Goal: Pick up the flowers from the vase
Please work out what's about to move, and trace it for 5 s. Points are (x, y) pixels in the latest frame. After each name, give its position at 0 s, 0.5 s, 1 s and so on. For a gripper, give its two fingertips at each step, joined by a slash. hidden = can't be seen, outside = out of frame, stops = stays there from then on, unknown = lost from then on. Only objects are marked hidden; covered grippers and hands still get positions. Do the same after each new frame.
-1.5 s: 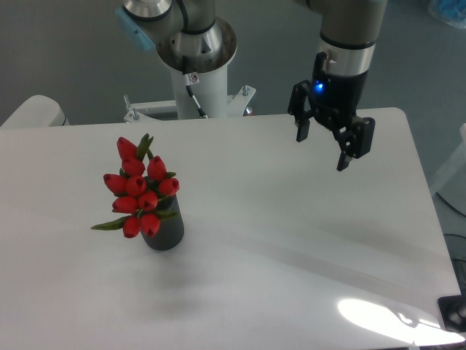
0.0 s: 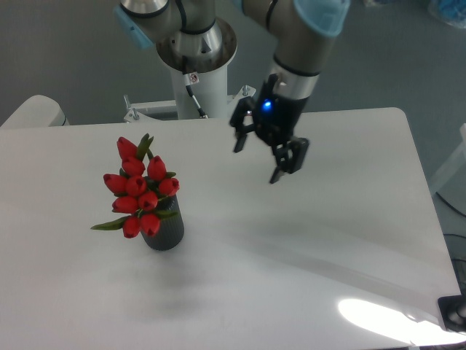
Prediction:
red tulip bouquet: (139, 190) (139, 190) (139, 190) (139, 190) (139, 190) (136, 190) (131, 190) (133, 188) (135, 185) (138, 182) (132, 163)
gripper: (273, 180)/(240, 152) (229, 184)/(194, 156) (211, 188)/(178, 159) (175, 196)/(146, 163) (170, 201)/(144, 168) (157, 207)/(133, 173) (149, 206)/(132, 181) (149, 204)/(137, 187) (152, 203)/(142, 189) (151, 196)/(140, 182) (140, 181)/(127, 166)

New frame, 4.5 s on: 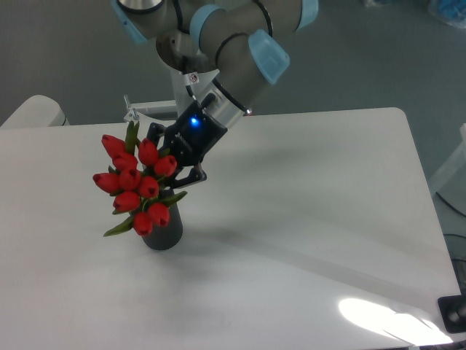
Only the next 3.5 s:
red tulip bouquet: (138, 182) (132, 163) (128, 147) (135, 134) (184, 131) (250, 145) (321, 163) (325, 165)
gripper: (151, 196)/(140, 182) (140, 181)/(127, 166) (137, 168)/(122, 153) (144, 157)/(127, 143) (171, 154)/(153, 140) (271, 177)/(252, 167) (320, 186)/(300, 177) (321, 186)/(302, 177)

